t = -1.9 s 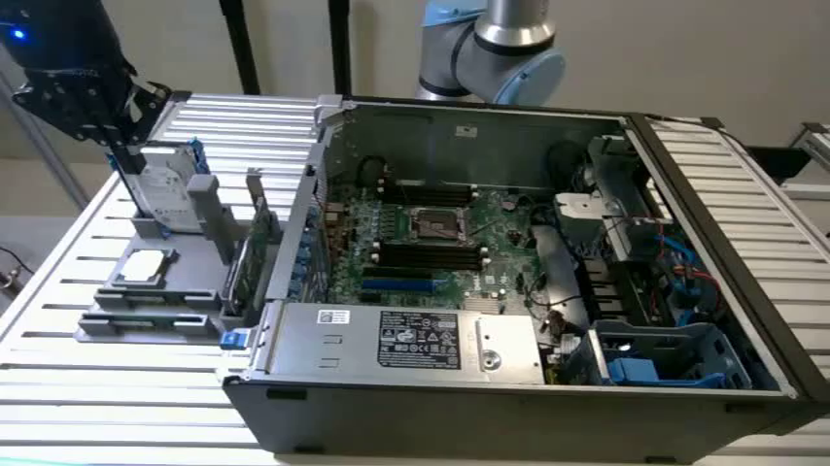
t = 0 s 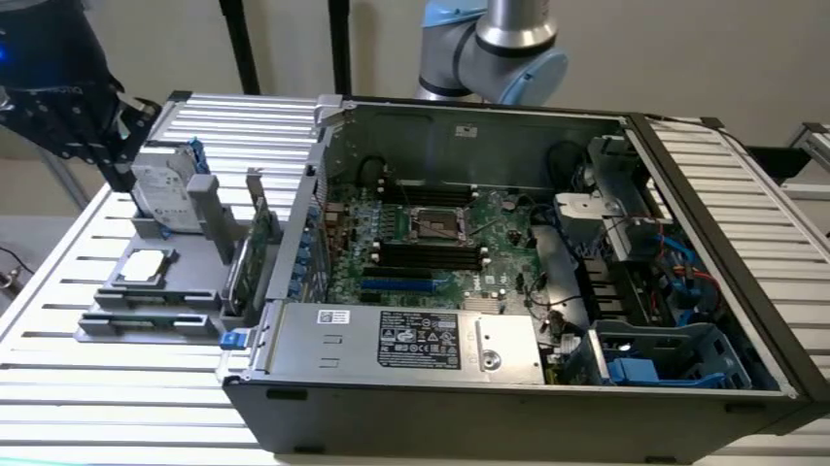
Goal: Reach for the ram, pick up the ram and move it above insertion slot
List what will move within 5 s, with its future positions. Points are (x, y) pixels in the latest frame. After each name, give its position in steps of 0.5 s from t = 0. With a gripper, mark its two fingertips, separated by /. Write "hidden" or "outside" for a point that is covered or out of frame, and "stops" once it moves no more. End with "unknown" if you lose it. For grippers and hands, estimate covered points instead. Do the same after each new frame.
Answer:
gripper: (130, 184)/(129, 184) (121, 202)/(120, 202) (114, 219)/(113, 219) (113, 230)/(112, 230) (113, 235)/(112, 235) stops

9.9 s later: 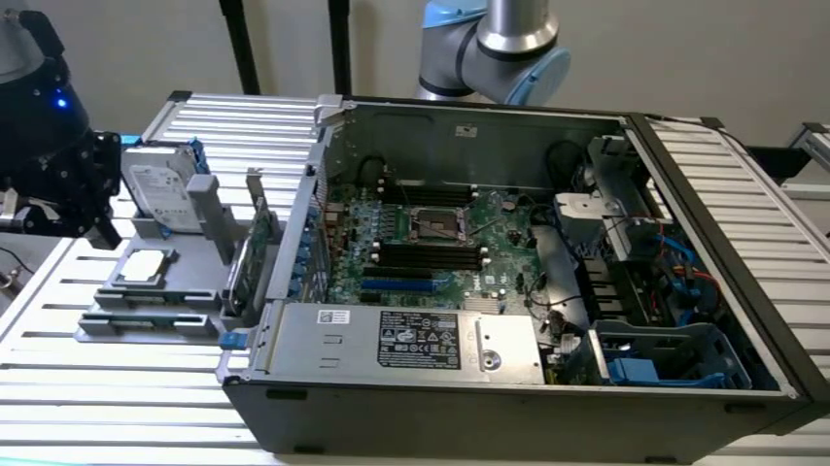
gripper: (110, 246)/(110, 247) (112, 246)/(111, 246) (115, 241)/(108, 250) (119, 239)/(105, 259) (121, 245)/(107, 265) (123, 250)/(109, 271) (125, 256)/(112, 277) (128, 262)/(115, 282) (131, 268)/(119, 288) (134, 274)/(122, 294) (137, 280)/(125, 301)

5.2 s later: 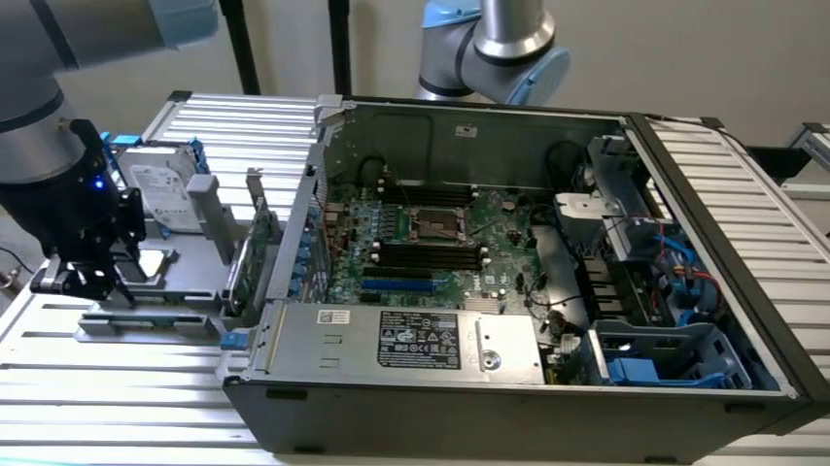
gripper: (138, 283)/(126, 303) (141, 289)/(129, 310) (143, 296)/(131, 317) (145, 302)/(134, 322) (148, 306)/(137, 327) (151, 311)/(141, 331) (154, 311)/(144, 331) stops

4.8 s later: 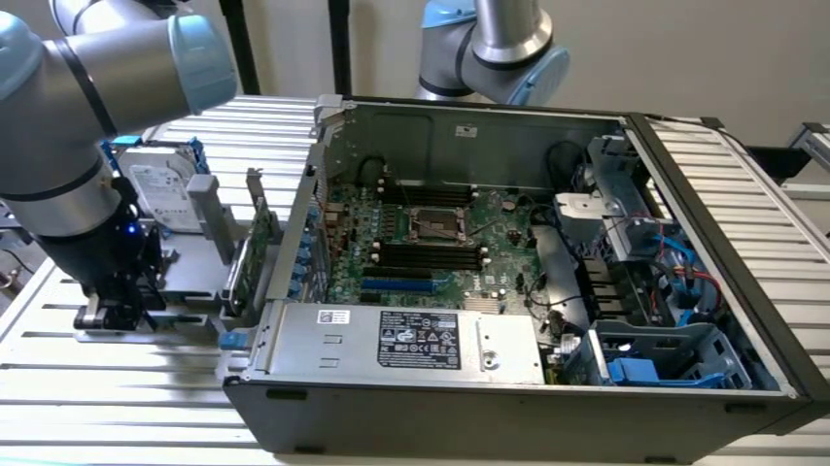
green RAM stick: (145, 324) (145, 324) (145, 322) (145, 321) (145, 321) (145, 321) (145, 321) (144, 319) (142, 315) (138, 308) (132, 297)
gripper: (157, 312)/(149, 332) (156, 316)/(150, 329) (154, 320)/(151, 327) (152, 322)/(151, 325) (153, 322)/(152, 325) (153, 322)/(152, 325) (153, 322)/(152, 325) (152, 321)/(151, 324) (150, 318)/(149, 321) (146, 312)/(144, 314) (139, 301)/(137, 304)

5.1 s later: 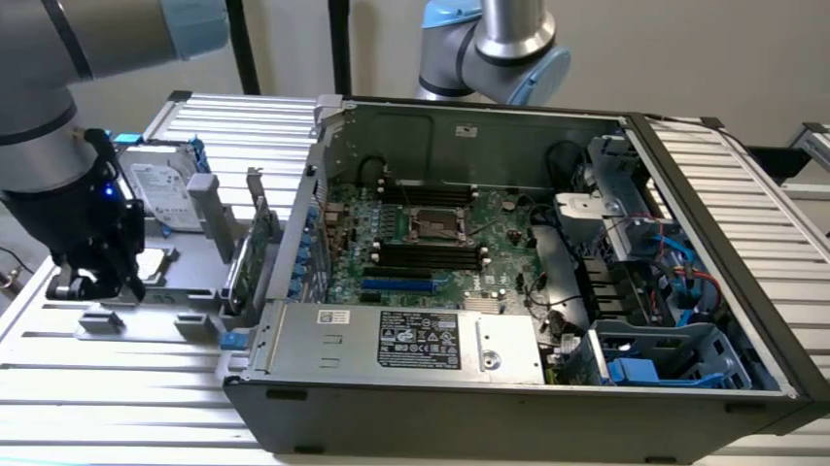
green RAM stick: (131, 295) (129, 284) (130, 271) (139, 256) (148, 241) (155, 226) (166, 216) (183, 213) (198, 211) (211, 210) (226, 208)
gripper: (137, 299)/(136, 301) (133, 287)/(131, 289) (137, 274)/(136, 276) (146, 260)/(145, 262) (157, 244)/(156, 247) (168, 228)/(167, 231) (181, 216)/(179, 218) (197, 213)/(196, 215) (213, 211)/(212, 213) (228, 209)/(227, 211) (242, 207)/(241, 209)

